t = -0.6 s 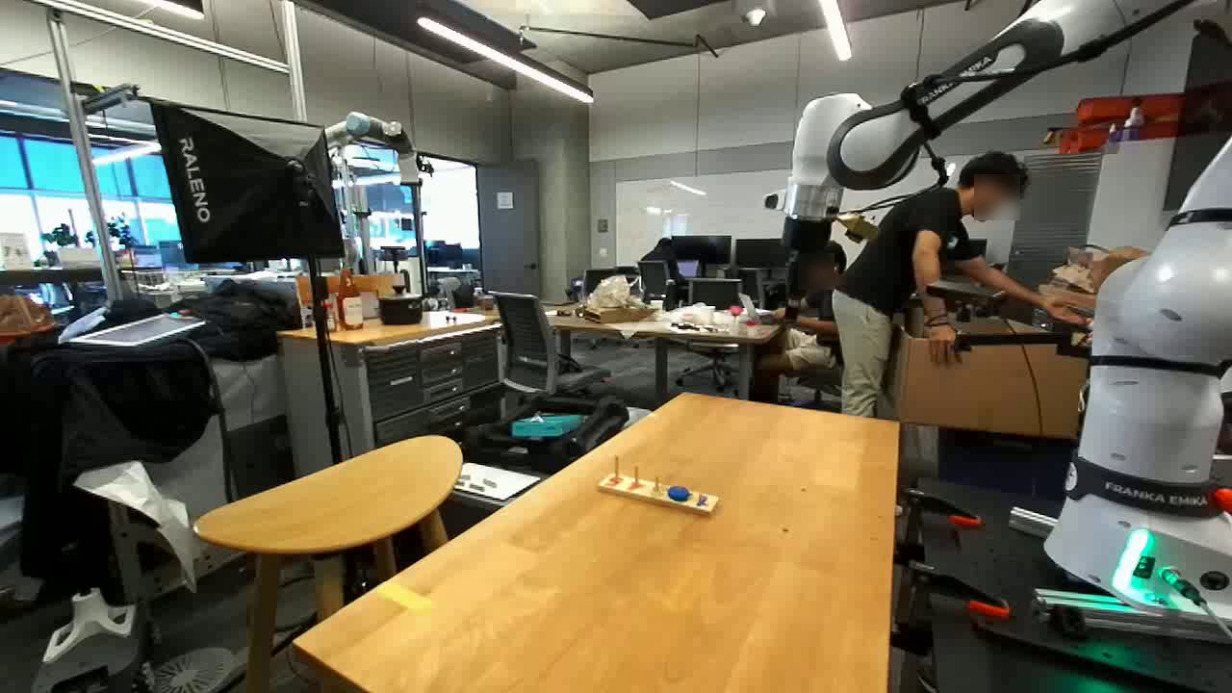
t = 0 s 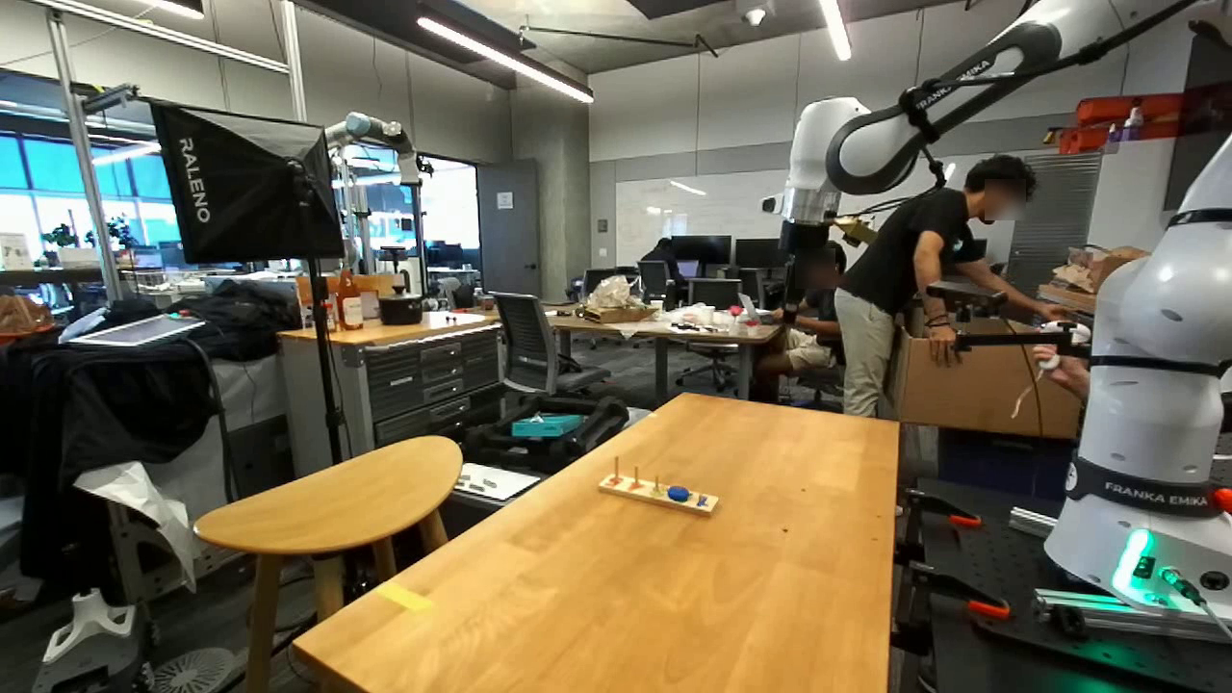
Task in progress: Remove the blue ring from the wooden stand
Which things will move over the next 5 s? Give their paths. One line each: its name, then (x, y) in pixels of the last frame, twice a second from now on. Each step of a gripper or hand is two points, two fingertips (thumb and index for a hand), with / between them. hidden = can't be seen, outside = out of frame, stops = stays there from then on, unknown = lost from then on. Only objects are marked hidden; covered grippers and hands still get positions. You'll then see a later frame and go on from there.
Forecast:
white handheld controller: (1055, 345) (1020, 360) (986, 375) (958, 387) (953, 389) (953, 393) (955, 391) (958, 387) (962, 384) (969, 381) (980, 378)
human hand: (1047, 348)/(1034, 352) (1013, 362)/(999, 367) (980, 375)/(965, 382) (952, 386)/(936, 395) (947, 389)/(932, 397) (947, 393)/(934, 400) (949, 391)/(934, 399) (953, 387)/(938, 395) (958, 383)/(942, 392) (965, 379)/(949, 389) (976, 376)/(959, 386)
gripper: (787, 309)/(788, 322) (735, 363)/(732, 379) (703, 426)/(695, 446) (693, 469)/(683, 493) (679, 475)/(668, 500) (681, 480)/(668, 505) (681, 484)/(665, 506) (679, 485)/(663, 506) (669, 493)/(663, 501) (670, 495)/(668, 497) (677, 486)/(667, 499)

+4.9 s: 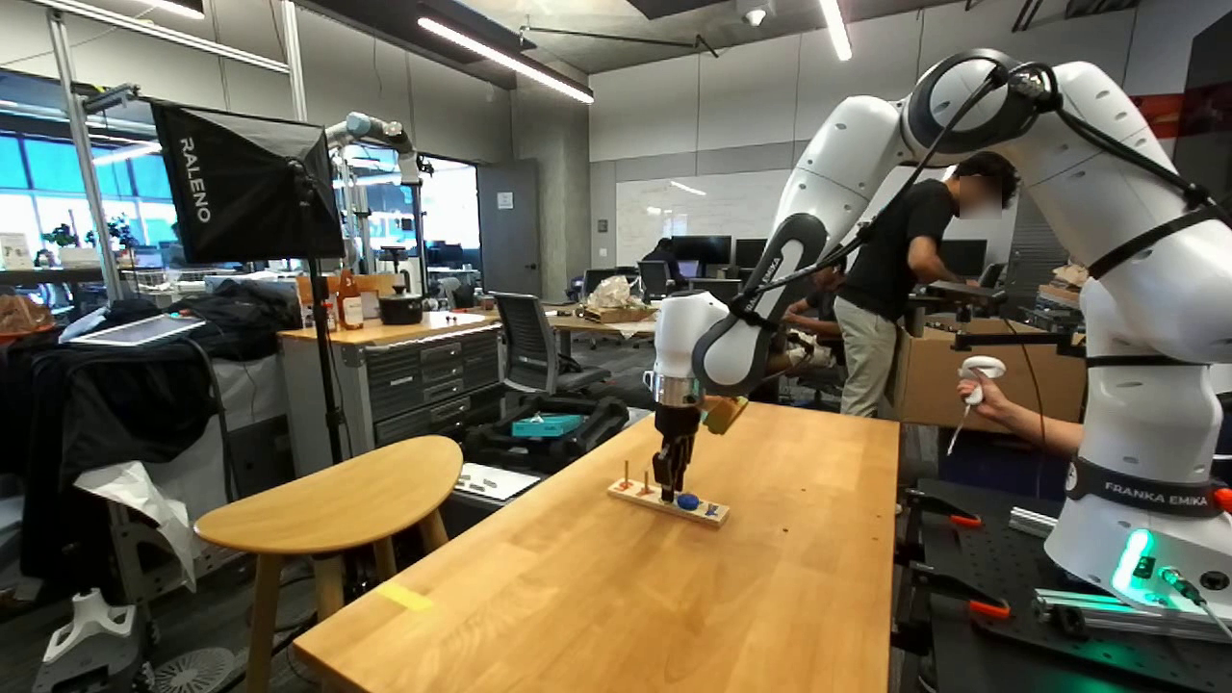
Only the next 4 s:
blue ring: (687, 500) (687, 500) (687, 500) (687, 500) (674, 479) (685, 467) (706, 461) (717, 471) (718, 477)
white handheld controller: (980, 377) (981, 381) (983, 384) (982, 382) (999, 355) (1002, 368) (999, 397) (1012, 368) (1043, 341)
human hand: (976, 375)/(959, 385) (978, 379)/(960, 388) (979, 382)/(962, 392) (978, 380)/(961, 390) (994, 355)/(976, 364) (997, 367)/(980, 377) (994, 395)/(979, 406) (1006, 364)/(991, 374) (1041, 341)/(1027, 352)
gripper: (676, 490)/(668, 500) (686, 478)/(669, 500) (700, 487)/(686, 510) (696, 498)/(689, 508) (688, 485)/(681, 496) (683, 435)/(675, 443) (717, 444)/(709, 453) (724, 457)/(715, 470) (702, 400)/(693, 420)

